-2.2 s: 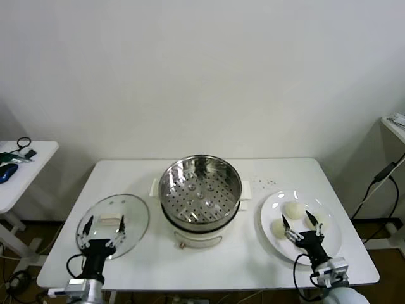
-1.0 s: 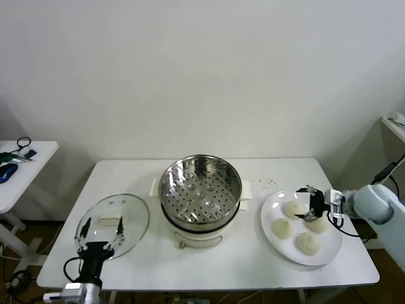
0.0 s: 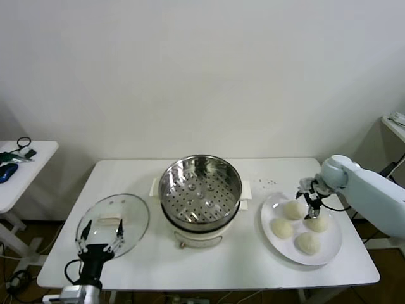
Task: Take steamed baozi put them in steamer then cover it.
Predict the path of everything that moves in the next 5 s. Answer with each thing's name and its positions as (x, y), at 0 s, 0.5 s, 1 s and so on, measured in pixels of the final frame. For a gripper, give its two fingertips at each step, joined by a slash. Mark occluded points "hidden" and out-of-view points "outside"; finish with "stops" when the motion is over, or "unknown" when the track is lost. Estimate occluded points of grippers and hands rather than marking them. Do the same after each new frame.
white baozi: (294, 210) (294, 210) (291, 201) (288, 190) (255, 163) (221, 151) (203, 170) (201, 176) stops
robot's left gripper: (90, 220)/(120, 219) (89, 221)/(119, 219) (89, 222)/(119, 221) (91, 225)/(120, 224) (95, 229)/(124, 229) (93, 234)/(123, 233) (90, 236)/(120, 234) stops
robot's right gripper: (297, 200)/(305, 221) (292, 201)/(299, 221) (294, 202)/(300, 218) (280, 175)/(290, 190) (244, 145)/(260, 155) (205, 155)/(225, 157) (193, 174)/(212, 173) (192, 179)/(212, 178) (191, 175)/(213, 174) (209, 157)/(231, 166) (254, 161)/(267, 182)

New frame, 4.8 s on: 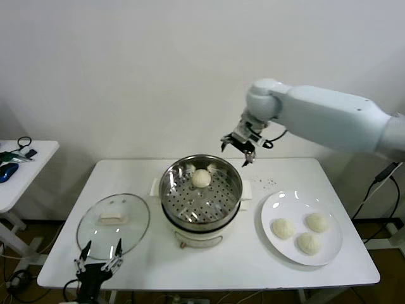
white baozi: (282, 228) (282, 228) (282, 228) (282, 228) (282, 228) (285, 226) (278, 189) (244, 160) (207, 167) (188, 187) (186, 197)
robot's left gripper: (90, 241)/(119, 238) (90, 239)/(119, 237) (88, 243)/(118, 240) (88, 245)/(118, 243) (89, 246)/(119, 244) (89, 248)/(119, 246) (92, 246)/(122, 244) (97, 245)/(127, 244) stops
robot's right gripper: (236, 154)/(252, 172) (274, 183)/(282, 205) (286, 208)/(292, 230) (282, 217)/(288, 239) (282, 220)/(287, 240) (283, 215)/(287, 232) (274, 174)/(277, 191) (237, 148)/(240, 165) (201, 162)/(204, 179) (187, 183)/(191, 200) (186, 186)/(190, 207)

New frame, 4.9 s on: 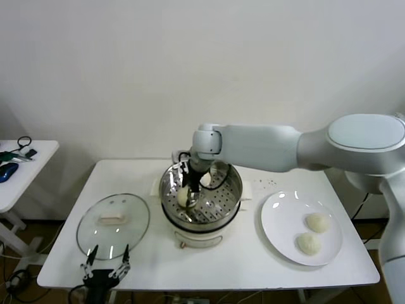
white baozi: (308, 243) (308, 243) (308, 243) (308, 243) (308, 243) (308, 243) (308, 241) (300, 218) (274, 201) (239, 196) (211, 196)
robot's right gripper: (186, 187)/(190, 207) (198, 176)/(203, 197) (246, 170)/(254, 192) (289, 201)/(299, 225) (307, 229)/(317, 253) (308, 234)/(317, 258) (306, 235)/(314, 254) (296, 213)/(307, 230) (264, 166)/(282, 176) (219, 169)/(239, 171) (202, 201)/(222, 198)

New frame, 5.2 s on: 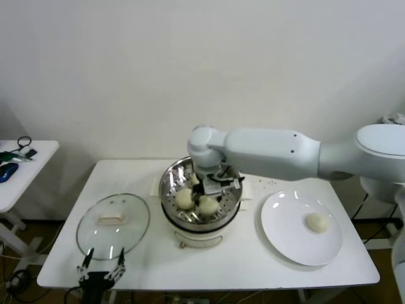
white baozi: (317, 222) (317, 222) (317, 222) (317, 222) (317, 222) (317, 222) (317, 222) (318, 222) (315, 214) (289, 200) (259, 185)
robot's left gripper: (92, 248)/(122, 247) (94, 248)/(123, 247) (94, 248)/(123, 247) (93, 245)/(122, 244) (91, 245)/(120, 244) (90, 247)/(120, 247) (90, 248)/(120, 248) (91, 247)/(121, 247) (93, 247)/(123, 247) (99, 244)/(129, 244) (108, 241)/(136, 242)
robot's right gripper: (200, 208)/(220, 205) (196, 211)/(221, 208) (204, 184)/(229, 188) (253, 159)/(267, 180) (298, 191)/(307, 213) (315, 209)/(323, 231) (318, 213)/(326, 235) (318, 214)/(324, 234) (316, 209)/(322, 227) (289, 168)/(293, 186) (256, 152)/(260, 170)

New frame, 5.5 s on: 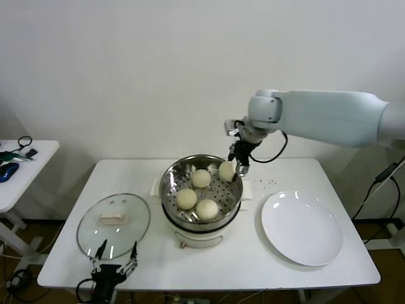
white baozi: (228, 170) (221, 185) (221, 191) stops
robot's left gripper: (106, 240)/(135, 241) (106, 240)/(134, 241) (106, 239)/(134, 240) (105, 240)/(134, 241) (102, 237)/(131, 239) (95, 229)/(125, 231) (82, 223)/(113, 229) (95, 210)/(111, 226) (106, 208)/(112, 224) (106, 203)/(109, 219) (109, 199)/(113, 214)
robot's right gripper: (231, 166)/(235, 183) (224, 181)/(228, 198) (223, 181)/(228, 201) (224, 172)/(228, 193) (225, 153)/(227, 176) (238, 139)/(228, 161) (267, 142)/(249, 156) (294, 164)/(272, 173) (305, 183)/(283, 190) (308, 188)/(285, 195) (307, 190)/(284, 198)

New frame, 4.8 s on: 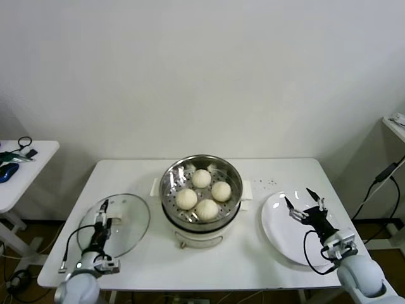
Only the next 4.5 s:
glass lid: (113, 226) (113, 226) (114, 225) (107, 222) (96, 212) (105, 197) (142, 183) (176, 178) (191, 183) (201, 187)
robot's left gripper: (107, 200)/(111, 215) (112, 197)/(116, 210) (115, 203)/(116, 207) (111, 201)/(111, 203) (99, 189)/(99, 191) (102, 172)/(103, 174) (143, 157)/(144, 159) (179, 153)/(179, 155) (198, 157)/(198, 159) (203, 162)/(203, 163)

